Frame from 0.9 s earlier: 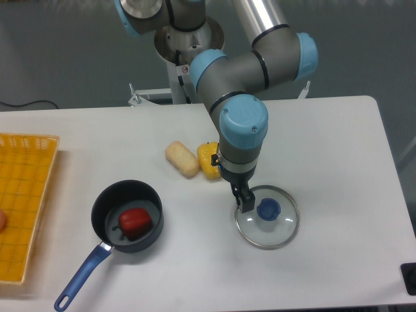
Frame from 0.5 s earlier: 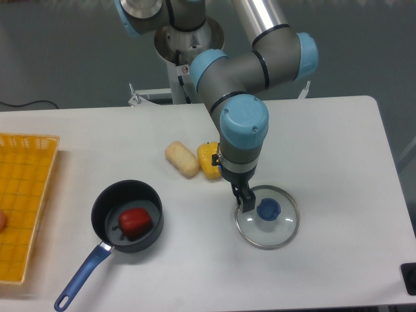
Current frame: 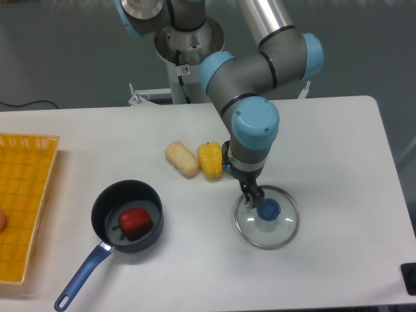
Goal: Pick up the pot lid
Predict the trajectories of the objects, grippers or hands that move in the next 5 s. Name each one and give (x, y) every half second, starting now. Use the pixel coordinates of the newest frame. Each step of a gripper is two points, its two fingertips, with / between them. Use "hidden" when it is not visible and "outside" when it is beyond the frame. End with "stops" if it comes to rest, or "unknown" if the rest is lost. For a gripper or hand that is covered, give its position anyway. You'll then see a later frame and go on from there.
gripper: (247, 201)/(232, 169) (260, 201)/(238, 174) (282, 211)/(256, 186) (288, 209)/(256, 193) (286, 210)/(252, 200) (288, 216)/(254, 207) (287, 216)/(254, 207) (285, 215)/(252, 206) (280, 216)/(255, 209) (278, 216)/(257, 210) (277, 216)/(259, 211)

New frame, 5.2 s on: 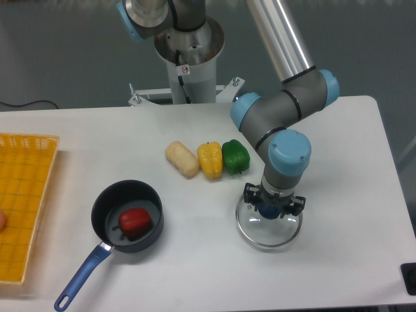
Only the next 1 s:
glass pot lid with blue knob: (269, 215) (266, 205) (255, 191)
gripper: (278, 214)/(260, 209) (276, 205)/(257, 200) (263, 187)/(244, 181)

